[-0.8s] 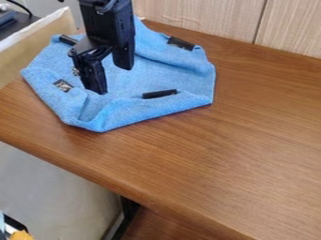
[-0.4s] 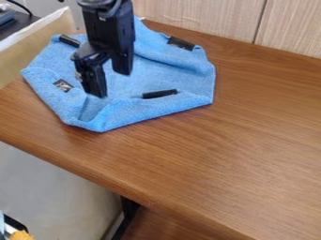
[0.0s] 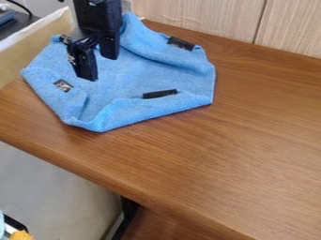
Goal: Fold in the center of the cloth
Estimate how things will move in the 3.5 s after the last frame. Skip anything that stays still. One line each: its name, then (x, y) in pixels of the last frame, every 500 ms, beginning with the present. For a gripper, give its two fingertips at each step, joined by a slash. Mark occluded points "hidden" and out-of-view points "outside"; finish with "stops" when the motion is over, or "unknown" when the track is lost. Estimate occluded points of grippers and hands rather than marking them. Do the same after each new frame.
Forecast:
blue cloth with black tape tabs: (120, 75) (120, 75) (120, 75) (127, 77) (153, 84) (179, 98) (197, 109) (201, 114)
black robot gripper: (92, 80)/(110, 58) (92, 86)/(108, 66) (92, 90)/(107, 71) (101, 92)/(116, 73) (127, 101)/(145, 81) (151, 115)/(170, 94) (167, 126)/(187, 106) (166, 131)/(189, 111)

